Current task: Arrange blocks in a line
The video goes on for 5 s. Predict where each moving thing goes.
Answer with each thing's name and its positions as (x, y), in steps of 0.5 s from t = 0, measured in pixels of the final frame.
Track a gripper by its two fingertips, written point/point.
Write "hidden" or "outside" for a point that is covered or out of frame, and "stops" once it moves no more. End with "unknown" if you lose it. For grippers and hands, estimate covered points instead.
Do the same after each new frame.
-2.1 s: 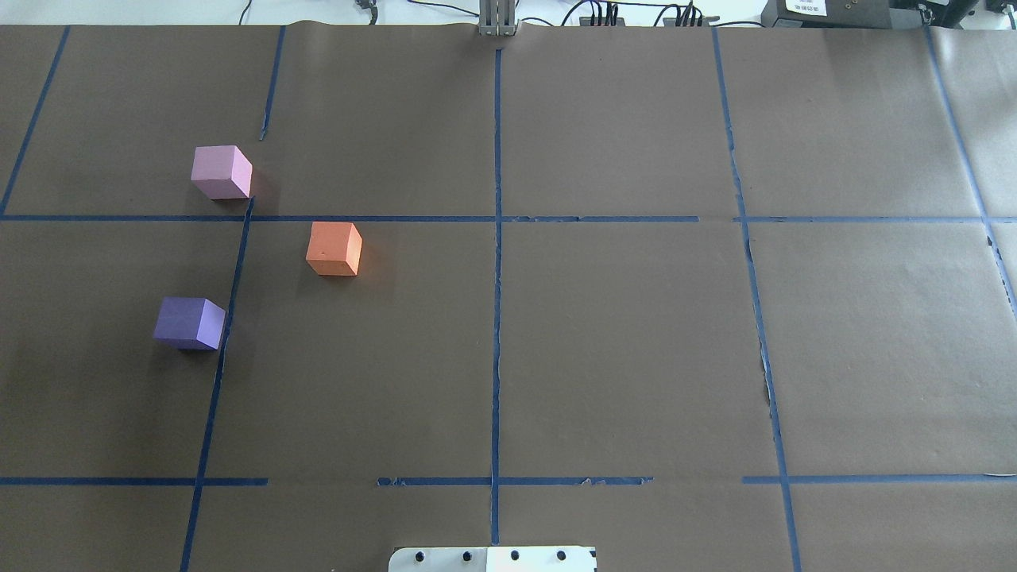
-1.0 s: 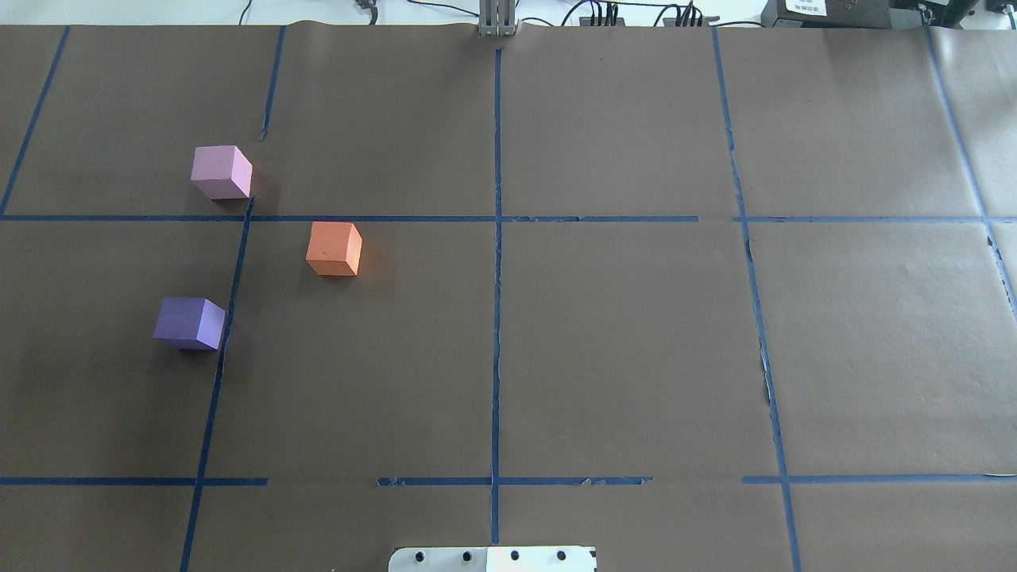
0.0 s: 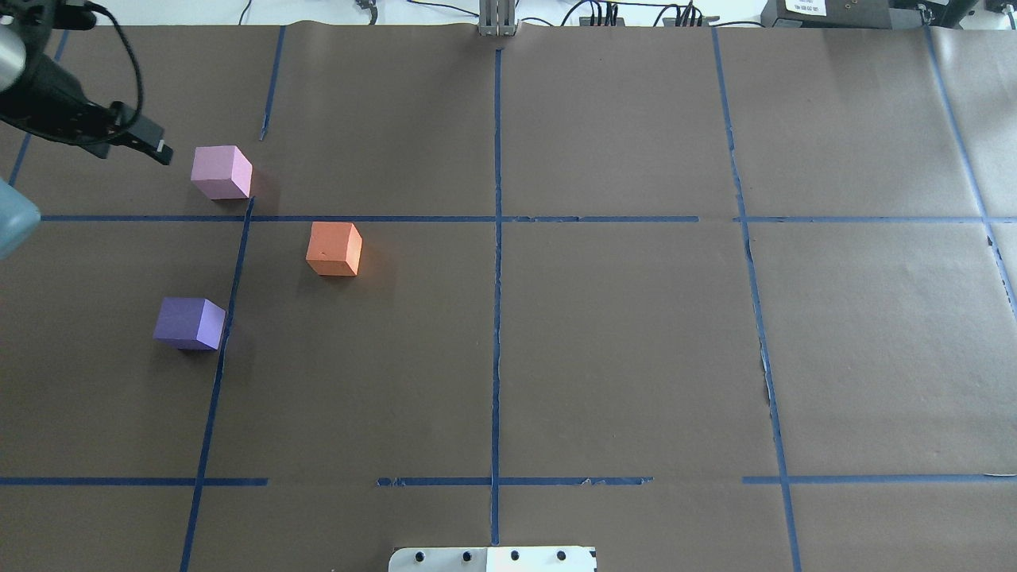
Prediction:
orange block: (334, 248) (334, 248) (334, 248) (334, 248) (334, 248) (334, 248) (334, 248) (334, 248) (334, 248) (328, 229) (296, 203)
robot's left gripper: (109, 155)/(167, 162) (254, 194)/(312, 199) (284, 229)/(342, 233) (288, 247)/(346, 248) (287, 246)/(344, 246) (291, 244)/(349, 245) (295, 244)/(352, 244) (303, 251)/(359, 251) (308, 259)/(363, 260) (320, 255)/(356, 255) (287, 203)/(322, 201)

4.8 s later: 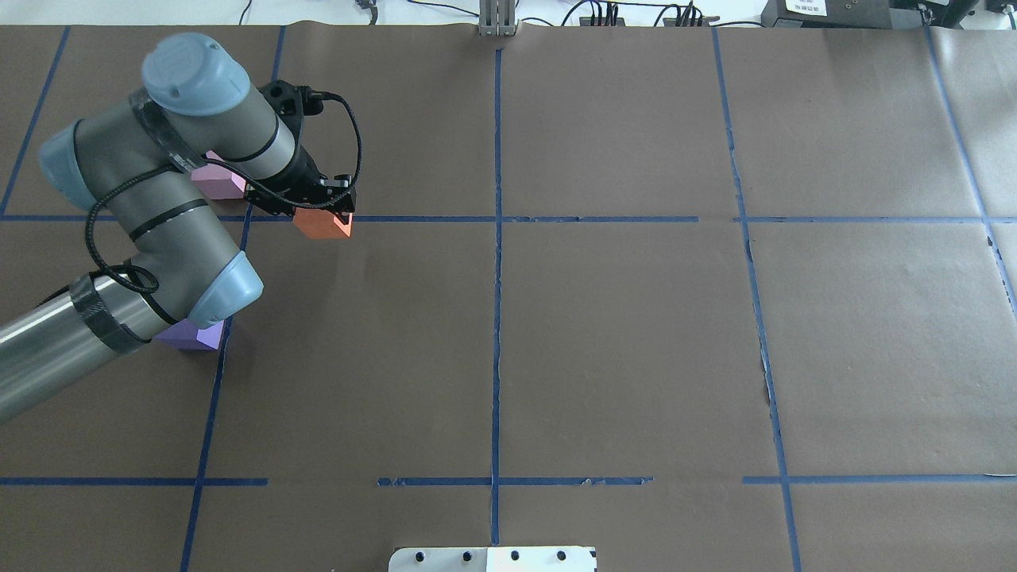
orange block: (324, 213) (250, 193) (191, 219) (188, 229) (197, 239) (208, 247) stops
robot's left gripper: (307, 218)/(342, 217) (234, 199)/(270, 200) (179, 227)/(214, 229) (176, 238)/(210, 240) (187, 250)/(220, 252) (199, 260)/(232, 262) (195, 264)/(228, 265) (199, 260)/(232, 261) stops

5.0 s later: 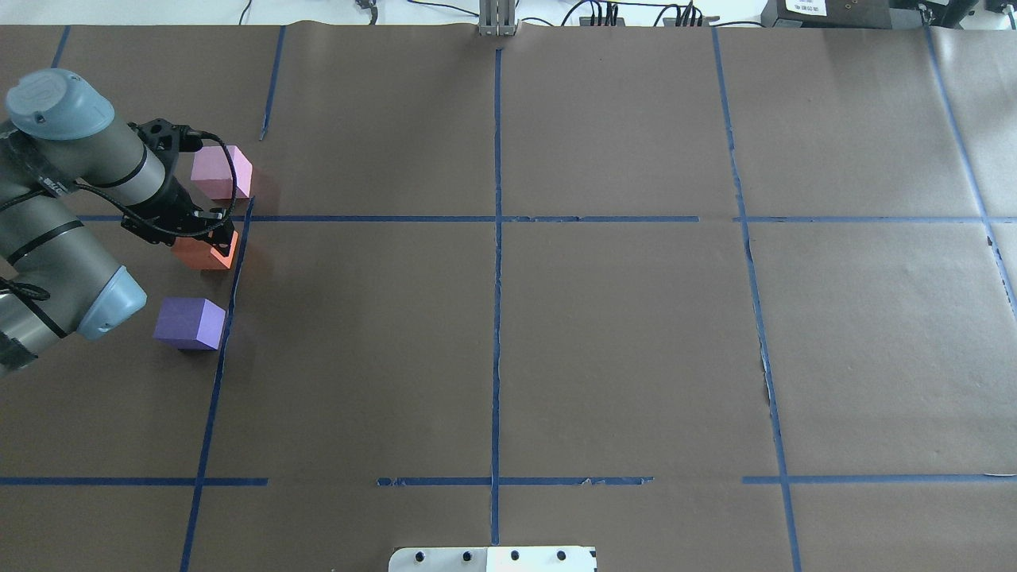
robot's left gripper: (194, 254)/(227, 254) (194, 255)/(227, 255) (192, 253)/(230, 254) (182, 250)/(236, 250) (173, 231)/(229, 230) (137, 182)/(197, 179) (44, 128)/(111, 132) outside outside outside outside

